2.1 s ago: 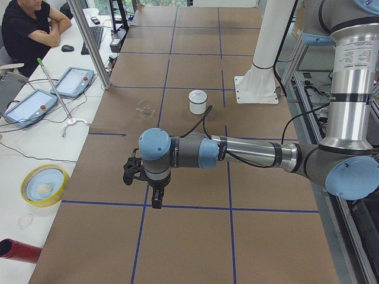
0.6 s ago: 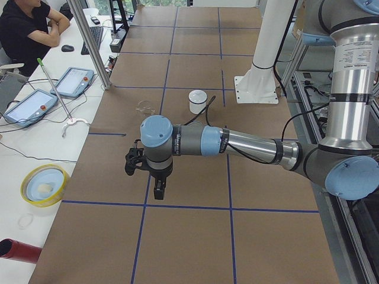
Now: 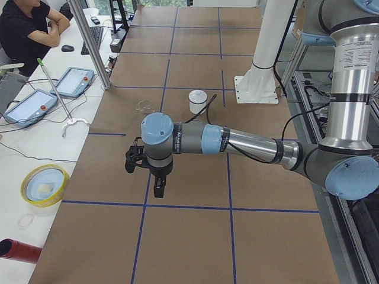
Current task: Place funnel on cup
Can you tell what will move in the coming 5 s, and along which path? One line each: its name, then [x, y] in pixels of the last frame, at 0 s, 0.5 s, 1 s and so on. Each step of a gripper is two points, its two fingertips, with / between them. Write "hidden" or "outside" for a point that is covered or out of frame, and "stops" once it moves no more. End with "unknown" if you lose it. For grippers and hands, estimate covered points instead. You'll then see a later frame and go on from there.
black robot gripper: [159, 197]/[160, 187] [153, 185]/[155, 175] [151, 152]/[153, 144] [161, 132]/[161, 126] [175, 117]/[172, 111] [189, 101]/[183, 97] [197, 96]/[189, 92] [202, 95]/[193, 91] [204, 95]/[195, 91] stops

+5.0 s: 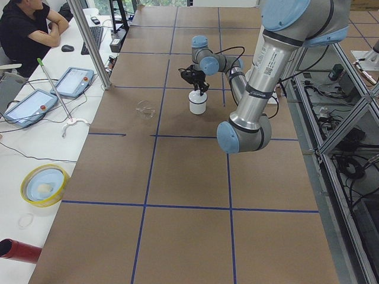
white round lid: [198, 96] [200, 98] [201, 99] [203, 101] [207, 119] [208, 124] stops
black robot gripper: [201, 95]/[197, 93] [203, 96]/[199, 94] [205, 97]/[201, 95] [207, 98]/[202, 96] [211, 117]/[206, 115] [210, 119]/[204, 117] [207, 117]/[200, 114] [205, 115]/[197, 112] [180, 108]/[173, 105] [163, 108]/[157, 103] [146, 109]/[141, 102]

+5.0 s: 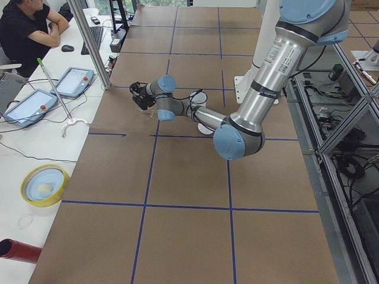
clear glass funnel: [145, 109] [145, 109] [145, 109] [145, 109] [145, 109] [149, 103] [152, 98] [156, 92] [175, 91] [194, 90] [199, 92]
black robot gripper: [144, 109]/[140, 102] [145, 111]/[140, 104] [145, 113]/[140, 107] [145, 115]/[141, 109] [146, 114]/[143, 111] [148, 106]/[146, 103] [150, 97]/[148, 95] [152, 88]/[150, 86] [169, 88]/[167, 87] [186, 89]/[184, 87] [191, 91]/[189, 89]

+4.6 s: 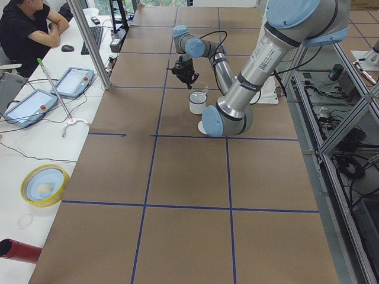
black robot gripper: [191, 89]/[189, 88] [191, 91]/[190, 90] [192, 94]/[190, 92] [191, 94]/[189, 93] [192, 93]/[186, 91] [191, 95]/[178, 92] [175, 115]/[167, 109] [159, 134]/[157, 127] [149, 165]/[150, 156] [142, 201]/[144, 190] [136, 228]/[139, 217]

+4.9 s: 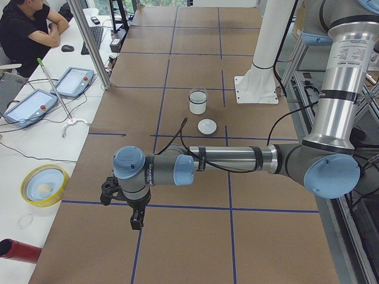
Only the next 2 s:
black robot gripper: [136, 230]/[139, 218] [134, 223]/[137, 212] [137, 217]/[140, 207] [149, 215]/[153, 205] [156, 216]/[159, 206]

